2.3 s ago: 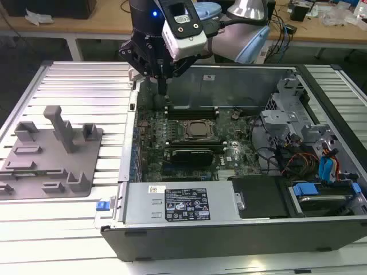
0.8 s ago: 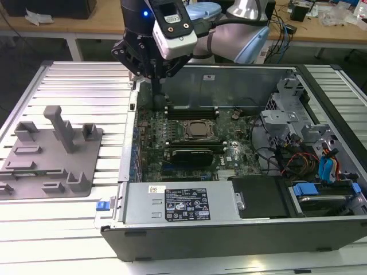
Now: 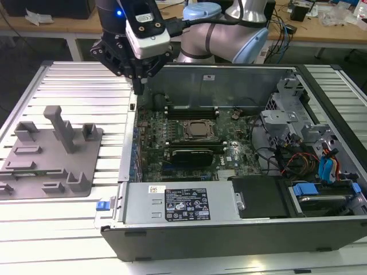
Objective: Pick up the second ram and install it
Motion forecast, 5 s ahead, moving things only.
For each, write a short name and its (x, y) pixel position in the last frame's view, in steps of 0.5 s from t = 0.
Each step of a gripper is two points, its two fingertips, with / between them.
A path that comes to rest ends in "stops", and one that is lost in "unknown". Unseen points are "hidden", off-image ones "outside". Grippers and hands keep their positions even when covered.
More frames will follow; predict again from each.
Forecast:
gripper: (139, 102)/(139, 102) (130, 102)/(130, 102) (122, 102)/(122, 102) (115, 102)/(115, 102) (107, 102)/(107, 102) (102, 102)/(102, 102) (90, 102)/(90, 102) (77, 102)/(77, 102) (63, 103)/(63, 103) (53, 105)/(53, 105) (47, 108)/(47, 108)

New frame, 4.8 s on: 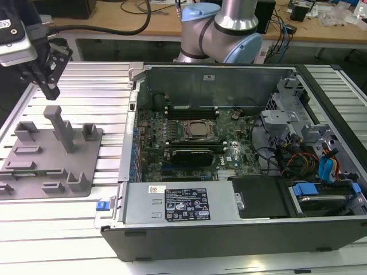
gripper: (50, 107)/(50, 107) (42, 111)/(42, 111) (35, 116)/(35, 116) (30, 124)/(30, 124) (21, 130)/(21, 130) (13, 135)/(13, 135) (4, 138)/(4, 138) (2, 140)/(2, 140) stops

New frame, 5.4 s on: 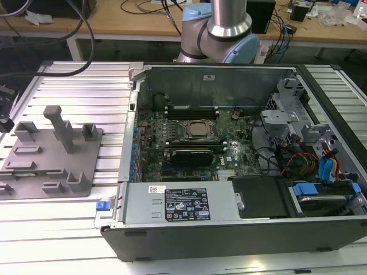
gripper: (1, 141)/(1, 141) (1, 140)/(1, 140) (0, 140)/(0, 140) outside outside outside outside outside outside stops

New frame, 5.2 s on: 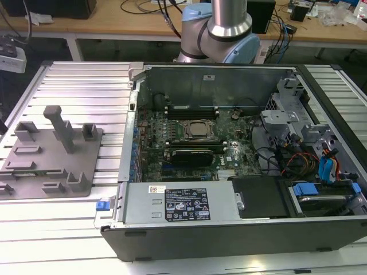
gripper: outside outside outside outside outside (0, 152)/(0, 152) (2, 153)/(2, 153) (4, 157)/(4, 157) (5, 164)/(5, 164) (6, 168)/(6, 168) (8, 170)/(8, 170)

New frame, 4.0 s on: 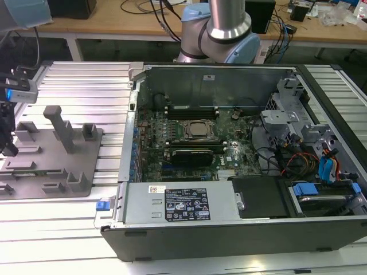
gripper: (5, 164)/(5, 164) (6, 168)/(6, 168) (8, 170)/(8, 170) (9, 173)/(9, 173) (12, 176)/(12, 176) (12, 178)/(12, 178) (12, 178)/(12, 178) (14, 174)/(10, 182) (15, 176)/(12, 183) (17, 178)/(14, 186) (18, 180)/(15, 188)

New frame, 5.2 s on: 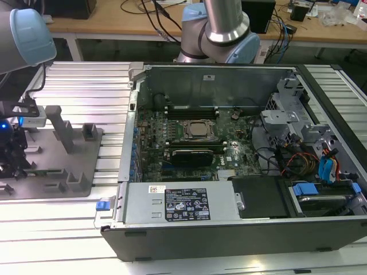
green RAM stick: (31, 172) (31, 172) (31, 172) (32, 171) (31, 171) (30, 170) (29, 168) (25, 163) (22, 158) (19, 154) (17, 151)
gripper: (18, 180)/(15, 188) (18, 180)/(15, 188) (19, 180)/(16, 187) (18, 182)/(17, 184) (17, 182)/(17, 182) (17, 182)/(17, 182) (15, 179)/(15, 179) (11, 175)/(11, 175) (7, 170)/(7, 170) (3, 166)/(3, 166) outside

